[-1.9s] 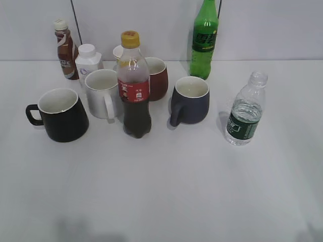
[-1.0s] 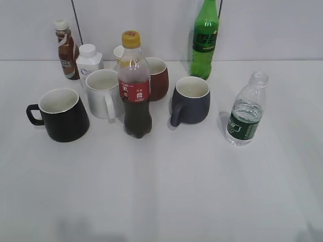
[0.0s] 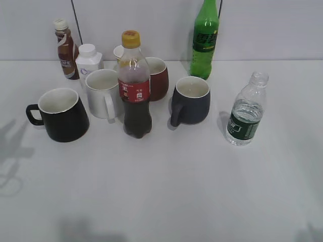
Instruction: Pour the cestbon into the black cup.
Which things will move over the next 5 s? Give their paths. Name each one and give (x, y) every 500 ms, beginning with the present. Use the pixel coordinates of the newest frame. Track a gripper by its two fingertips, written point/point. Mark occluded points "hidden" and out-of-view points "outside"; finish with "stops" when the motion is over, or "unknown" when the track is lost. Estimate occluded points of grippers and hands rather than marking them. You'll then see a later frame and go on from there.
black cup: (60, 115) (60, 115) (60, 115) (60, 115) (60, 115) (60, 115) (55, 122) (45, 111) (40, 94) (40, 89) (42, 89)
robot's left gripper: outside (4, 115)/(18, 117) (14, 111)/(30, 113) (19, 117)/(36, 118) (25, 115)/(39, 116) (33, 110)/(42, 111) (31, 110)/(33, 110) (19, 94)/(21, 95) (11, 72)/(14, 72) (12, 65)/(14, 66) (14, 66)/(16, 66)
robot's right gripper: outside outside outside outside outside outside outside outside (263, 142)/(289, 136) (243, 154)/(271, 147) (231, 108)/(256, 100)

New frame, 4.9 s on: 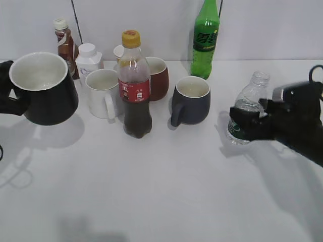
black cup: (41, 88) (50, 93) (98, 123) (136, 146) (140, 144) (150, 148) (153, 147) (154, 145) (149, 138) (77, 99) (45, 101)
clear Cestbon water bottle with green label: (247, 109) (248, 113) (220, 103) (199, 95) (202, 91) (203, 83) (202, 81) (202, 81) (208, 77) (259, 61) (264, 76)
robot's left gripper: (13, 65)/(15, 66) (25, 67)/(28, 68) (91, 112)/(93, 113) (119, 114)/(120, 115) (126, 114)/(128, 116) (135, 115)/(137, 116) (136, 112)/(138, 113) (136, 111)/(138, 112) (134, 106)/(136, 107) (23, 67)/(26, 67) (16, 91)/(18, 91)
robot's right gripper: (233, 113)/(259, 106) (230, 111)/(248, 102) (208, 104)/(227, 84) (187, 105)/(198, 77) (190, 104)/(194, 74) (190, 88)/(190, 57) (191, 75)/(188, 45) (189, 77)/(189, 46) (185, 85)/(201, 57) (253, 58)/(279, 51) (244, 73)/(267, 68)

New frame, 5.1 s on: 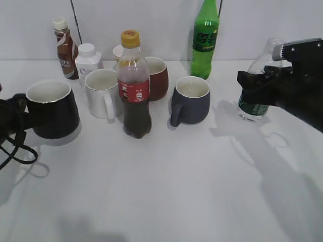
black cup: (49, 109) (58, 114) (61, 114) stops
clear Cestbon water bottle with green label: (261, 81) (256, 95) (253, 100) (251, 102) (247, 106) stops
robot's left gripper: (19, 100)/(21, 100) (32, 106)/(34, 106) (31, 110)/(37, 110) (21, 122)/(32, 122) (22, 107)/(33, 107) outside/(12, 78) outside outside stops
robot's right gripper: (242, 76)/(265, 71) (238, 90)/(259, 86) (236, 95)/(257, 91) (235, 94)/(256, 91) (228, 102)/(250, 96) (240, 58)/(269, 50) (313, 15)/outside outside stops

